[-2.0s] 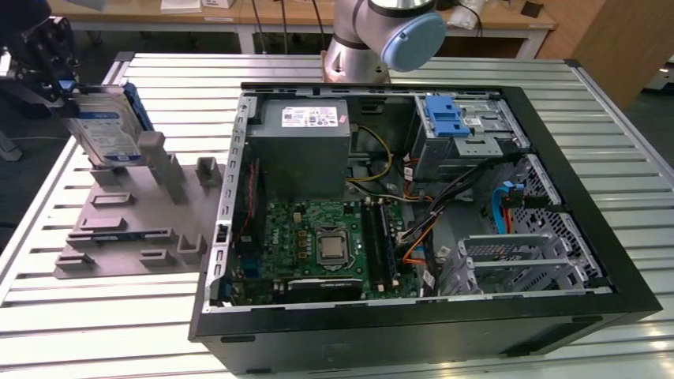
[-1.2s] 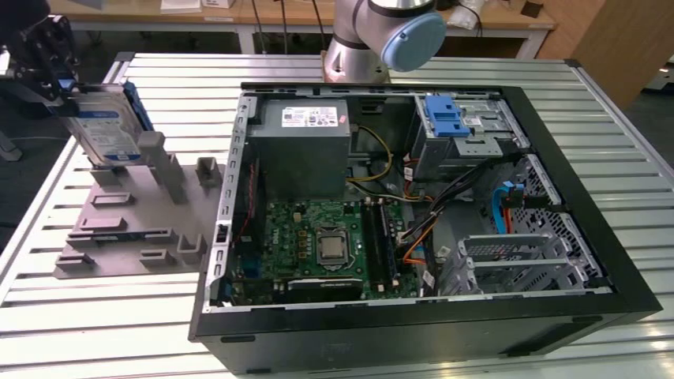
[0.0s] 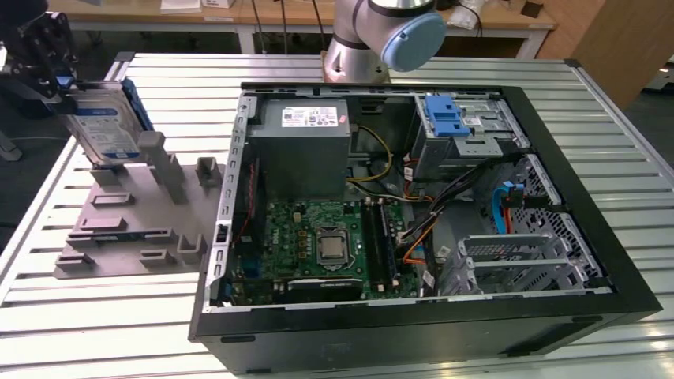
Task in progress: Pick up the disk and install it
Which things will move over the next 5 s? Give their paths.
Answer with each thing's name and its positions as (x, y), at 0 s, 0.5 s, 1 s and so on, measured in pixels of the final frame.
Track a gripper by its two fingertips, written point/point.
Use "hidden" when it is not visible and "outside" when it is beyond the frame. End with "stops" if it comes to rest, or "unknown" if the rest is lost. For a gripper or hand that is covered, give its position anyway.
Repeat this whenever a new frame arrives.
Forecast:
gripper: (71, 105)/(62, 118) (70, 104)/(62, 117) (70, 104)/(61, 117) (69, 103)/(61, 116) (66, 99)/(58, 112) (66, 98)/(57, 111) (65, 97)/(56, 110) stops

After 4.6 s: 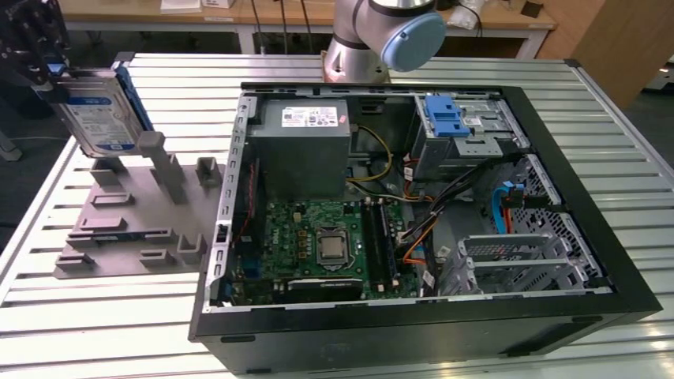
hard disk in blue caddy: (102, 113) (101, 110) (100, 108) (99, 106) (98, 103) (97, 101) (96, 99) (95, 97) (94, 95) stops
gripper: (63, 94)/(54, 107) (62, 92)/(53, 105) (60, 89)/(51, 102) (58, 86)/(49, 99) (56, 83)/(46, 96) (54, 80)/(45, 94) (52, 78)/(43, 91) (51, 76)/(42, 89) (50, 74)/(40, 87) (48, 72)/(39, 85) (46, 69)/(36, 82)

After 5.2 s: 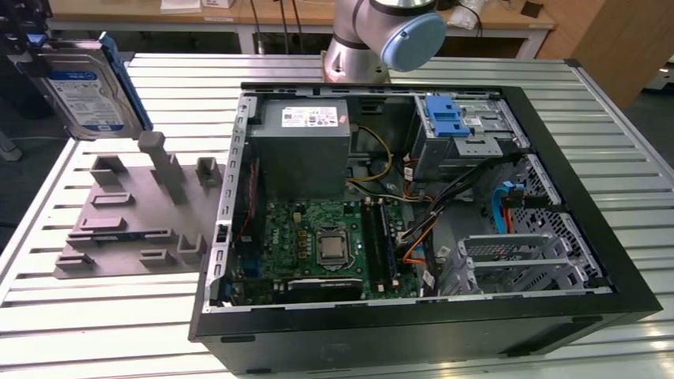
hard disk in blue caddy: (92, 89) (90, 85) (87, 81) (85, 77) (83, 73) (81, 68) (78, 64) (78, 64) (78, 63) (77, 62) (74, 55)
gripper: (45, 68)/(35, 81) (43, 65)/(33, 78) (40, 60)/(29, 73) (36, 53)/(25, 66) (32, 48)/(21, 61) (28, 43)/(17, 56) (26, 39)/(14, 52) (26, 39)/(14, 52) (26, 39)/(14, 52) (25, 38)/(13, 51) (22, 33)/(10, 46)

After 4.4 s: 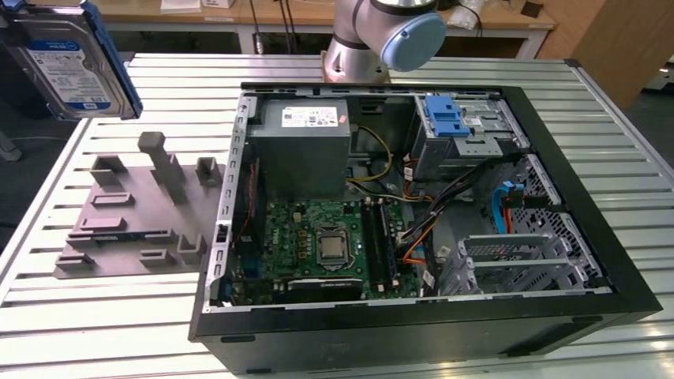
hard disk in blue caddy: (78, 63) (75, 56) (71, 49) (69, 44) (67, 40) stops
gripper: (25, 38)/(14, 51) (22, 34)/(11, 47) (17, 26)/(4, 38) (9, 14)/outside (3, 6)/outside (2, 5)/outside (2, 5)/outside outside outside (3, 7)/outside (7, 7)/outside

